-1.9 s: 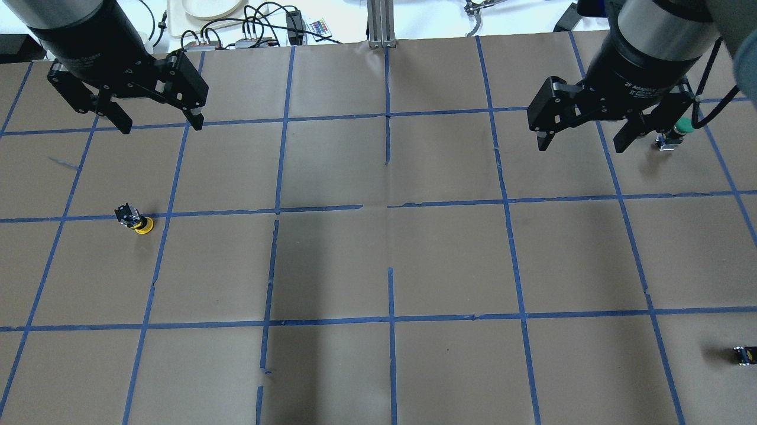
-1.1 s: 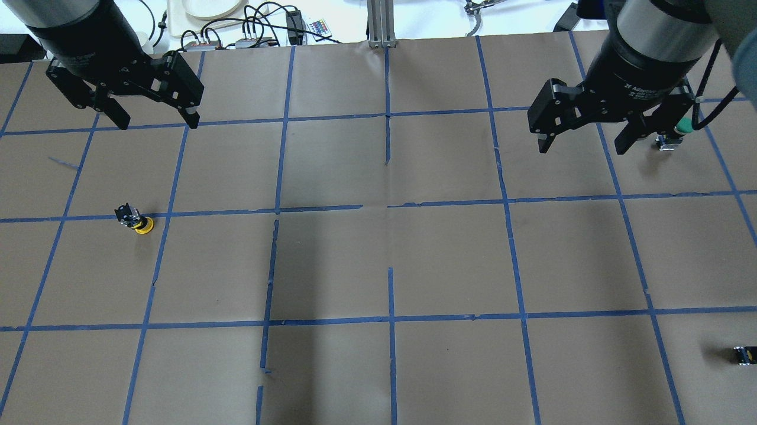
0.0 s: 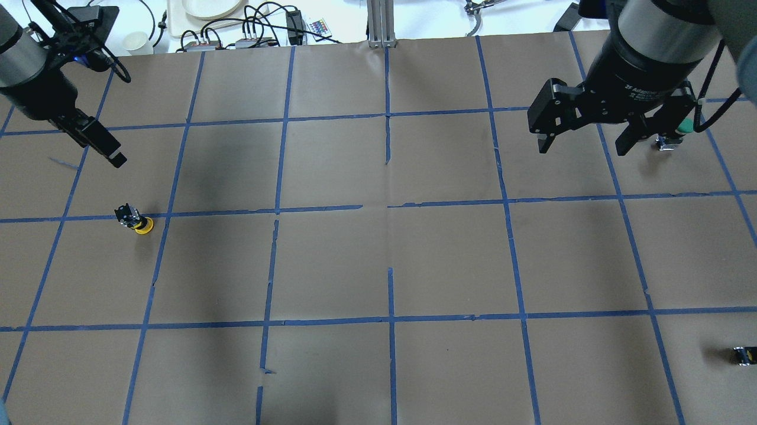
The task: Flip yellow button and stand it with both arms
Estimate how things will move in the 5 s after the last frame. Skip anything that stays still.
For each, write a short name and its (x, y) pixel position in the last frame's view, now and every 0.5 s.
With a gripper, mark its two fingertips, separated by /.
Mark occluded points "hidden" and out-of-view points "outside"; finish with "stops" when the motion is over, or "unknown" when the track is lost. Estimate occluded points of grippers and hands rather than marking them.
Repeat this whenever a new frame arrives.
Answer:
yellow push button: (135, 220) (135, 220) (135, 220) (135, 220) (135, 220) (135, 220) (136, 220) (149, 218) (201, 213) (277, 201) (350, 183)
robot's left gripper: (89, 144)/(121, 162) (93, 163)/(114, 195) (118, 191)/(132, 223) (121, 199)/(135, 230) (126, 201)/(137, 231) (127, 203)/(136, 228) (129, 207)/(134, 221) (138, 205)/(144, 219) (192, 198)/(198, 211) (266, 191)/(276, 199) (340, 172)/(351, 174)
robot's right gripper: (545, 147)/(616, 150) (545, 147)/(616, 149) (545, 145)/(617, 147) (546, 143)/(617, 146) (546, 146)/(617, 148) (546, 146)/(617, 149) (552, 143)/(621, 156) (542, 135)/(606, 163) (524, 128)/(580, 168) (514, 102)/(554, 157) (514, 95)/(547, 155)

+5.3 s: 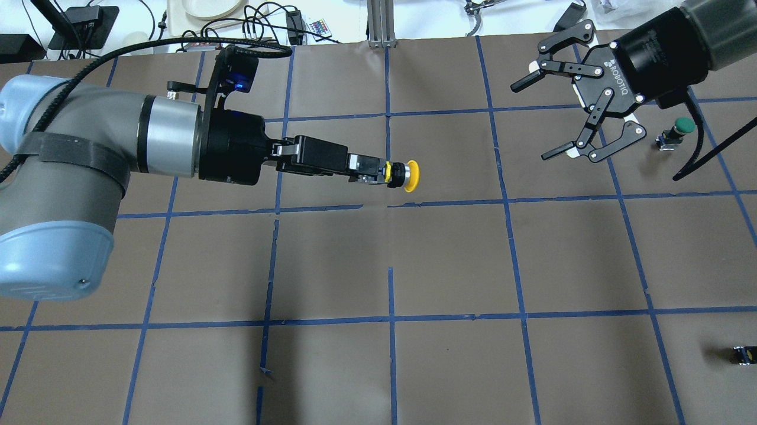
yellow push button: (389, 174) (416, 147) (419, 127) (416, 117) stops
robot's left gripper: (369, 168)/(380, 166) (398, 147)/(406, 135) (402, 131)/(407, 117) (400, 121)/(404, 105) stops
robot's right gripper: (513, 93)/(541, 156) (505, 86)/(526, 150) (491, 77)/(507, 140) (477, 80)/(489, 144) (451, 83)/(462, 148) (445, 88)/(456, 154) (441, 91)/(453, 158) (438, 93)/(450, 160) (432, 94)/(445, 161) (429, 103)/(437, 149) (428, 107)/(433, 139)

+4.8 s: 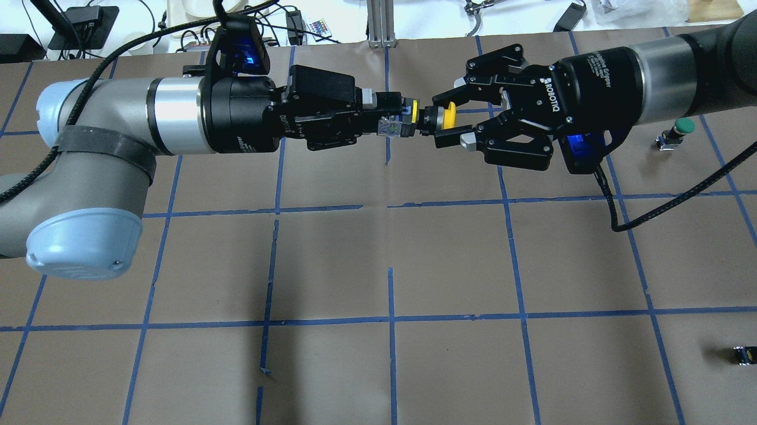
yellow push button: (416, 117) (417, 115) (441, 119) (511, 134) (567, 156) (627, 180) (688, 187) (727, 181) (733, 185) (725, 197) (713, 207)
robot's left gripper: (401, 119)/(404, 103) (400, 118)/(404, 99) (385, 125)/(390, 81) (350, 127)/(358, 81) (287, 160)/(320, 133) (226, 165)/(277, 154) (182, 129)/(243, 130) (162, 127)/(224, 132) (162, 131)/(221, 129) (166, 136)/(226, 134) (169, 134)/(228, 132)
robot's right gripper: (428, 108)/(433, 140) (428, 106)/(433, 137) (437, 104)/(442, 134) (519, 121)/(529, 151) (571, 139)/(586, 166) (632, 170)/(657, 186) (689, 175)/(710, 176) (737, 173)/(751, 163) (742, 184)/(750, 168) (732, 199)/(736, 182) (723, 207)/(725, 191)

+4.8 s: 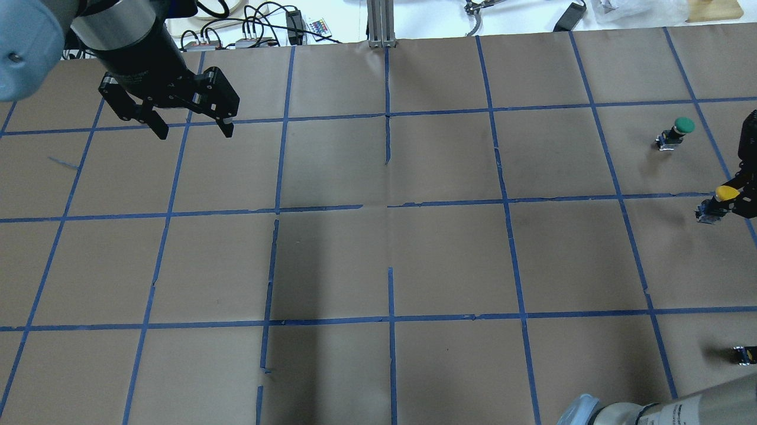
robot's right gripper: (724, 206)/(727, 190) (715, 211)/(716, 195) (710, 210)/(711, 194) (710, 208)/(712, 192) (710, 209)/(712, 191) (713, 213)/(717, 184) (725, 206)/(739, 177) (714, 182)/(756, 164) (637, 163)/(697, 169) (568, 163)/(632, 178) (541, 166)/(610, 179)

